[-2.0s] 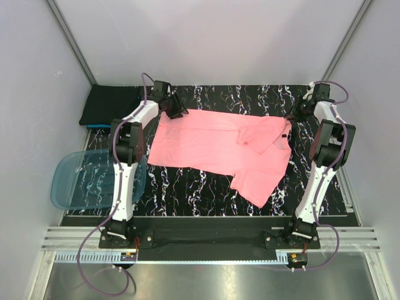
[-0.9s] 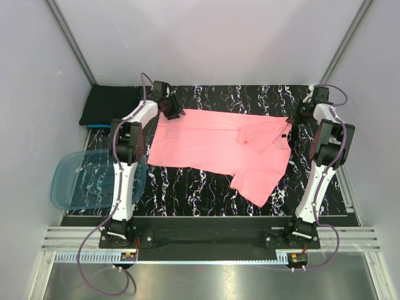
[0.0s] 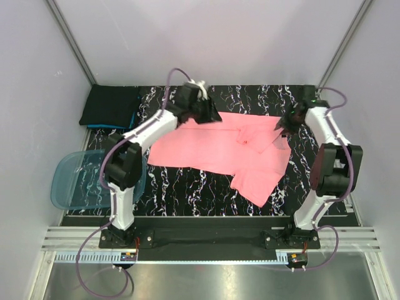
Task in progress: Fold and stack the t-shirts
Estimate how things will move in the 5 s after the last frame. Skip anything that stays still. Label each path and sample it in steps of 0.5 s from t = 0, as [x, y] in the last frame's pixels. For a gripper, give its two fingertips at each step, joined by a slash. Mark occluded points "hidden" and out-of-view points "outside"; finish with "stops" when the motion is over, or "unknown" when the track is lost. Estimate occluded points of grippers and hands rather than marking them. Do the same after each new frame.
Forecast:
robot's left gripper: [213, 121]/[220, 119] [226, 138]/[233, 136] [231, 138]/[238, 136] [234, 140]/[240, 138] [236, 139]/[241, 138] [235, 141]/[241, 139] [237, 141]/[243, 139] [236, 142]/[242, 140] [239, 142]/[240, 142] [236, 143]/[236, 143] [226, 142]/[233, 141]
robot's right gripper: [276, 130]/[281, 133] [261, 149]/[265, 151] [260, 150]/[264, 153] [263, 152]/[263, 152] [264, 152]/[264, 152] [266, 152]/[266, 152] [268, 156]/[268, 156] [269, 157]/[269, 157] [269, 157]/[269, 157] [269, 157]/[269, 157] [268, 156]/[273, 158]

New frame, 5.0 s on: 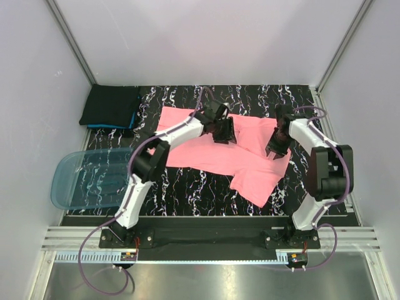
robot's left gripper: [228, 142]/[235, 142] [186, 172]/[195, 172] [183, 174]/[192, 174] [180, 172]/[190, 171] [171, 168]/[182, 166] [152, 168]/[164, 162] [146, 168]/[159, 159] [153, 170]/[165, 161] [151, 171]/[158, 161] [152, 170]/[156, 162] [152, 171]/[155, 163]
robot's right gripper: [268, 156]/[273, 159] [256, 196]/[263, 201] [260, 208]/[265, 214] [260, 202]/[263, 209] [263, 205]/[263, 205] [272, 191]/[272, 191] [284, 191]/[284, 191] [286, 188]/[286, 188] [284, 185]/[284, 185] [285, 182]/[285, 182] [285, 182]/[285, 182]

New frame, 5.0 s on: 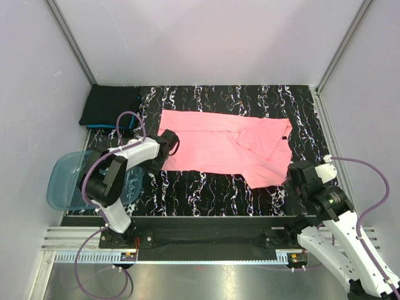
pink t-shirt: [226, 147] [228, 149] [228, 149] [228, 149] [228, 147] [229, 143] [229, 142] stops
robot's left gripper: [152, 171]/[155, 163] [152, 173]/[155, 167] [154, 174]/[157, 169] [157, 169]/[157, 169] [156, 158]/[156, 158] [151, 151]/[151, 151] [155, 141]/[155, 141] [157, 135]/[157, 135] [156, 135]/[156, 135] [157, 133]/[157, 133] [152, 134]/[158, 130]
robot's right gripper: [286, 182]/[286, 182] [288, 184]/[288, 184] [288, 184]/[288, 184] [289, 183]/[289, 183] [293, 174]/[293, 174] [288, 161]/[288, 161] [290, 149]/[290, 149] [287, 138]/[287, 138] [285, 132]/[285, 132] stops

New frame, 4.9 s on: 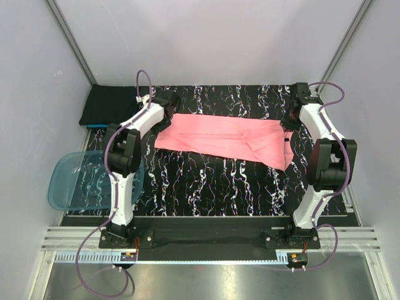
robot's left gripper: [153, 134]/[159, 130] [149, 141]/[156, 138] [155, 146]/[164, 143] [160, 146]/[160, 146] [160, 146]/[160, 146] [160, 147]/[160, 147] [157, 148]/[161, 146] [161, 134]/[172, 130] [162, 137]/[176, 134] stops
robot's right gripper: [285, 131]/[285, 131] [283, 130]/[283, 130] [285, 130]/[285, 130] [286, 129]/[286, 129] [288, 123]/[288, 123] [286, 127]/[286, 127] [279, 123]/[284, 126] [269, 137]/[275, 145] [258, 136]/[263, 143] [257, 135]/[260, 141] [256, 140]/[259, 147]

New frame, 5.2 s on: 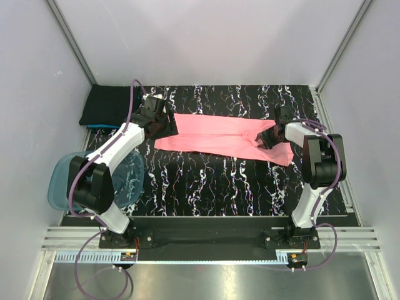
robot's left gripper: [163, 136]/[176, 133] [164, 136]/[177, 133] [164, 137]/[177, 133] [170, 146]/[183, 144] [166, 149]/[179, 148] [160, 151]/[173, 150] [160, 151]/[172, 149] [166, 149]/[167, 149] [168, 154]/[171, 154] [170, 152]/[181, 150] [207, 116]/[217, 114]
robot's right gripper: [257, 141]/[259, 146] [258, 134]/[258, 134] [252, 124]/[258, 130] [280, 145]/[284, 149] [287, 159]/[290, 164] [287, 161]/[290, 167] [291, 159]/[293, 163] [294, 157]/[294, 157] [302, 155]/[302, 155] [302, 146]/[307, 152] [281, 125]/[285, 128]

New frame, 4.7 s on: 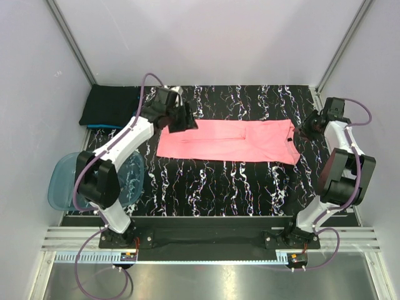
robot's left gripper: [185, 130]/[197, 127] [219, 123]/[229, 122] [230, 128]/[239, 126] [239, 132]/[247, 130] [244, 130]/[247, 129] [247, 129]/[248, 129] [244, 129]/[248, 128] [248, 128]/[248, 128] [247, 131]/[247, 131] [244, 128]/[244, 128] [236, 131]/[239, 130]
robot's right gripper: [294, 131]/[299, 135] [274, 123]/[278, 125] [274, 123]/[279, 125] [274, 125]/[278, 126] [274, 124]/[274, 124] [272, 123]/[272, 123] [271, 122]/[271, 122] [271, 122]/[271, 122] [272, 120]/[272, 120] [271, 112]/[271, 112] [274, 115]/[277, 116]

